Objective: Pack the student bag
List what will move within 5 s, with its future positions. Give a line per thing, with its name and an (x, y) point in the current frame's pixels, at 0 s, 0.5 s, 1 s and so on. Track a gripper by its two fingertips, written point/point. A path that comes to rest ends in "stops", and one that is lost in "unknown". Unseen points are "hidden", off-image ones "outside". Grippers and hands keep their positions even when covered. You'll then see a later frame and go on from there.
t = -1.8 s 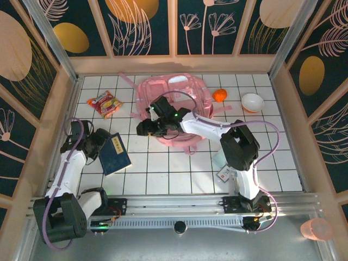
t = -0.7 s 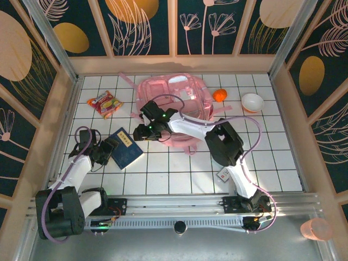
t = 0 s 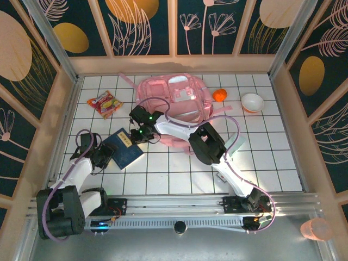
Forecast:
dark blue book: (123, 149) (125, 145) (126, 142) (123, 140) (122, 139) (132, 111) (150, 92) (160, 88) (164, 97) (171, 121) (171, 127)
robot's left gripper: (109, 159)/(115, 150) (113, 152)/(118, 144) (114, 147)/(118, 139) (118, 142)/(121, 136) (115, 140)/(115, 139) (114, 112)/(115, 112) (139, 95)/(140, 95) (148, 92)/(148, 92) (146, 91)/(151, 95) (148, 106)/(153, 120) (158, 121)/(159, 128)
robot's right gripper: (135, 143)/(137, 143) (137, 141)/(138, 141) (138, 139)/(139, 139) (136, 141)/(137, 141) (136, 137)/(140, 137) (155, 110)/(160, 111) (179, 99)/(185, 99) (171, 101)/(173, 100) (181, 102)/(181, 102) (189, 127)/(189, 126) (185, 129)/(185, 127)

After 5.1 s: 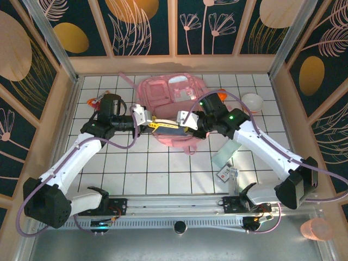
dark blue book: (171, 127) (179, 125) (182, 125) (181, 123) (184, 124) (195, 119) (225, 111) (225, 116) (228, 116) (233, 115) (214, 119)
robot's left gripper: (159, 123)/(159, 124) (162, 121)/(162, 121) (163, 120)/(163, 120) (163, 119)/(163, 119) (165, 121)/(165, 121) (163, 106)/(166, 115) (175, 112)/(181, 125) (179, 113)/(184, 125) (178, 116)/(182, 123) (175, 104)/(175, 104) (176, 100)/(176, 100)
robot's right gripper: (185, 129)/(185, 128) (200, 129)/(207, 117) (197, 133)/(202, 121) (201, 129)/(210, 117) (198, 131)/(203, 120) (210, 120)/(211, 119) (232, 117)/(233, 117) (231, 120)/(232, 121) (233, 121)/(234, 122) (243, 119)/(243, 120) (218, 122)/(218, 123)

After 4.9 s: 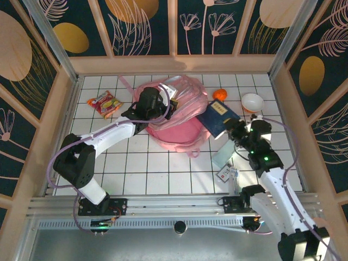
dark blue book: (218, 119) (197, 119) (186, 109) (183, 112) (182, 114) hidden hidden hidden hidden hidden (184, 106)
pink backpack: (173, 113) (174, 113) (175, 113) (175, 113) (174, 113) (174, 112) (172, 111) (171, 110) (171, 110) (171, 110) (182, 112)
robot's left gripper: (176, 101)/(176, 101) (178, 93)/(178, 93) (179, 93)/(179, 93) (179, 94)/(179, 94) (179, 94)/(179, 94) (177, 113)/(177, 113) (172, 111)/(181, 118) (131, 105)/(145, 103) (124, 117)/(137, 113) (125, 117)/(137, 114) (131, 119)/(142, 120)
robot's right gripper: (225, 122)/(225, 123) (204, 122)/(204, 123) (189, 112)/(189, 113) (188, 115)/(190, 122) (198, 121)/(202, 129) (214, 109)/(221, 116) (201, 110)/(211, 109) (175, 138)/(181, 126) (168, 147)/(170, 133) (169, 136)/(169, 136) (184, 101)/(184, 101)

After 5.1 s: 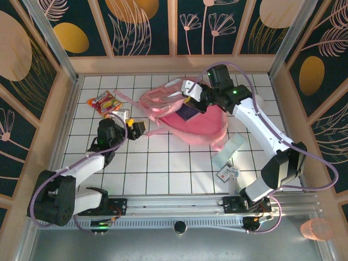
dark blue book: (184, 106) (185, 108) (186, 107) (185, 107) (182, 107) (177, 109) hidden hidden hidden hidden hidden
pink backpack: (185, 113) (185, 114) (186, 114) (185, 114) (180, 113) (173, 113) stops
robot's left gripper: (133, 120)/(143, 122) (147, 126)/(156, 129) (154, 122)/(160, 125) (160, 123)/(160, 123) (157, 128)/(157, 128) (149, 130)/(149, 130) (148, 134)/(149, 134) (151, 137)/(151, 137) stops
robot's right gripper: (185, 101)/(185, 101) (183, 102)/(184, 102) (182, 100)/(183, 100) (182, 96)/(182, 96) (179, 95)/(179, 94) (181, 112)/(190, 106) (191, 128)/(200, 135) (183, 135)/(190, 145) (180, 139)/(183, 143) (182, 135)/(188, 143) (181, 142)/(184, 147)

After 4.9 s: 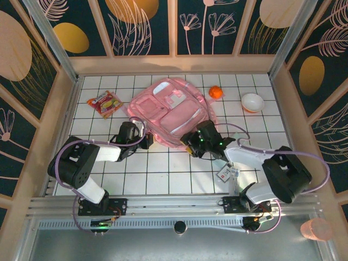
pink backpack: (171, 113) (170, 110) (163, 104) (162, 102) (171, 107) (175, 109) (174, 109) (172, 111) stops
orange fruit: (215, 92) (215, 90) (209, 85) (207, 83) (208, 81) (208, 82) (207, 82) stops
robot's left gripper: (153, 138)/(153, 138) (152, 137)/(152, 137) (159, 134)/(159, 134) (169, 133)/(171, 135) (143, 117)/(155, 131) (150, 111)/(157, 129) (159, 121)/(160, 122) (158, 122)/(159, 123) (159, 122)/(160, 123) stops
robot's right gripper: (181, 142)/(186, 149) (181, 137)/(181, 137) (175, 124)/(175, 124) (173, 122)/(174, 122) (180, 112)/(180, 112) (180, 113)/(180, 113) (189, 104)/(194, 106) (191, 108)/(200, 109) (173, 131)/(183, 131) (173, 125)/(176, 125) (186, 123)/(186, 123)

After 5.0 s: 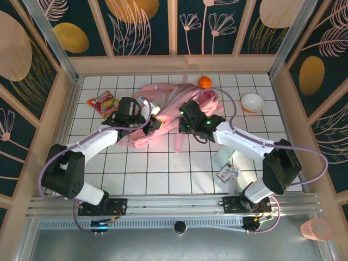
pink backpack: (171, 111) (170, 112) (170, 113) (169, 113) (169, 113) (168, 112) (165, 111) (164, 112) stops
robot's left gripper: (161, 121)/(161, 122) (158, 123)/(159, 124) (160, 122)/(161, 123) (160, 121)/(161, 121) (160, 121)/(161, 121) (160, 121)/(161, 121) (155, 122)/(156, 123) (157, 126)/(158, 126) (154, 125)/(158, 132) (154, 123)/(161, 136) (160, 132)/(160, 132)
robot's right gripper: (185, 123)/(185, 123) (188, 124)/(192, 124) (172, 127)/(180, 127) (175, 121)/(179, 121) (178, 121)/(182, 120) (178, 121)/(178, 121) (192, 125)/(192, 125) (179, 117)/(188, 118) (184, 112)/(184, 112) (180, 112)/(180, 112) (183, 111)/(188, 116)

